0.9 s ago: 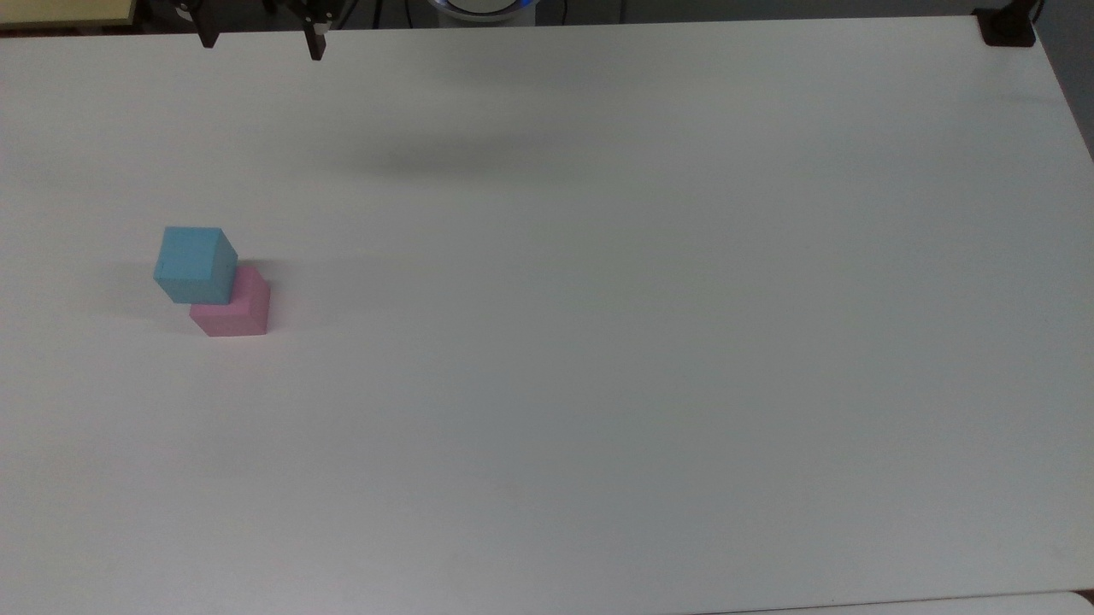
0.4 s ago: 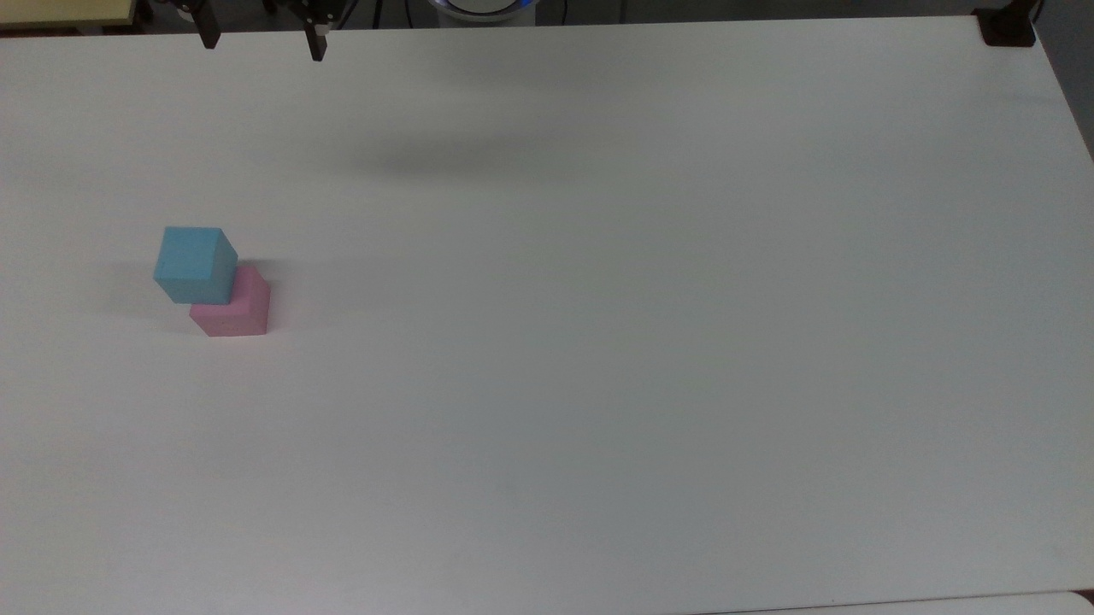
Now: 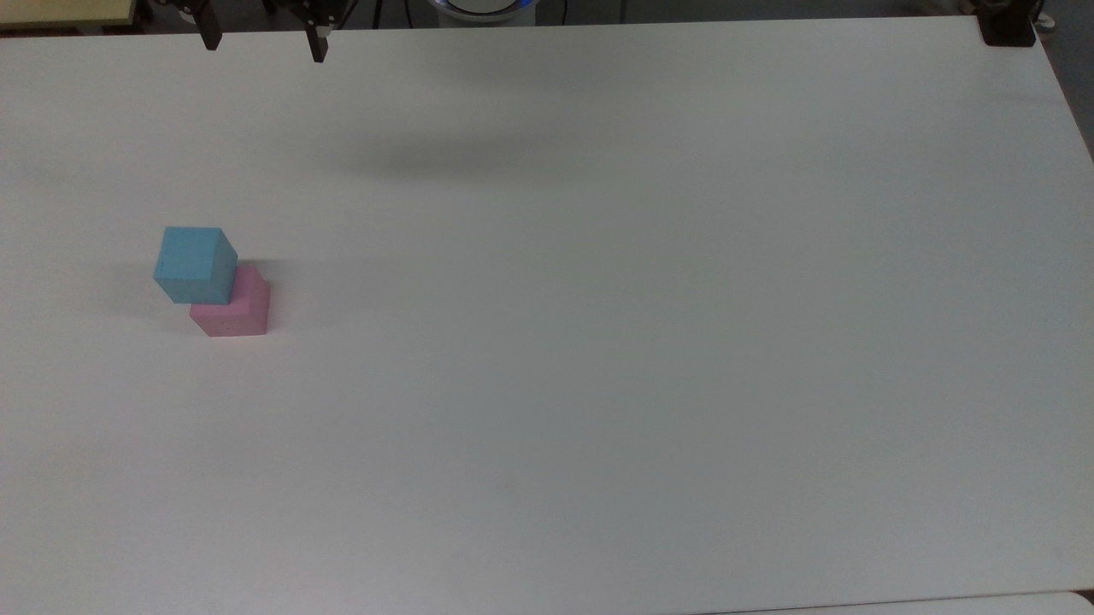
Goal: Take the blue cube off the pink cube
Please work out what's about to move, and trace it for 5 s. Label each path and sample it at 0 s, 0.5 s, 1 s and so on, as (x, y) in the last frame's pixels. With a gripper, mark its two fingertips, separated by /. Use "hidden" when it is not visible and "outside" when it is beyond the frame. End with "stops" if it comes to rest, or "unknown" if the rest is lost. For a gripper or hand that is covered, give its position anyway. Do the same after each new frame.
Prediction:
blue cube: (195, 265) (195, 265) (195, 265) (195, 265) (195, 265) (195, 265) (193, 265) (188, 266) (152, 239) (72, 164) (41, 144)
gripper: (218, 42)/(315, 53) (220, 42)/(316, 54) (213, 45)/(310, 52) (174, 85)/(267, 82) (150, 173)/(237, 183) (145, 214)/(227, 230) (149, 229)/(224, 245) (165, 241)/(213, 251) (136, 224)/(185, 233) (39, 142)/(86, 147) (8, 115)/(51, 120)

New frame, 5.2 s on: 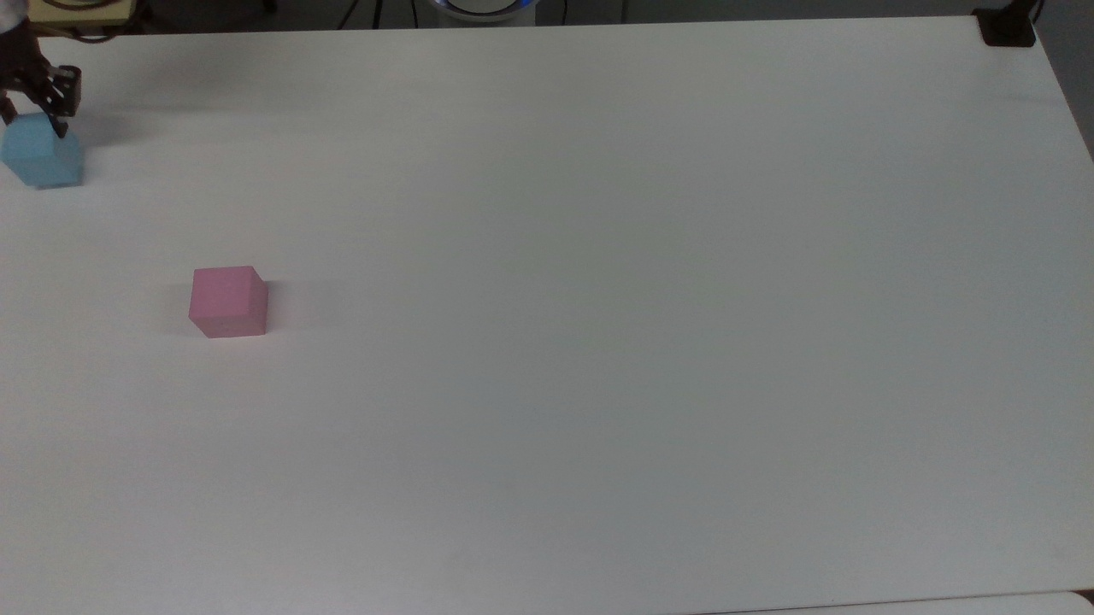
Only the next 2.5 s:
gripper: (17, 131)/(60, 137) (5, 125)/(73, 136) outside/(63, 109) (57, 25)/(135, 51) (182, 27)/(262, 51) (223, 38)/(314, 55)

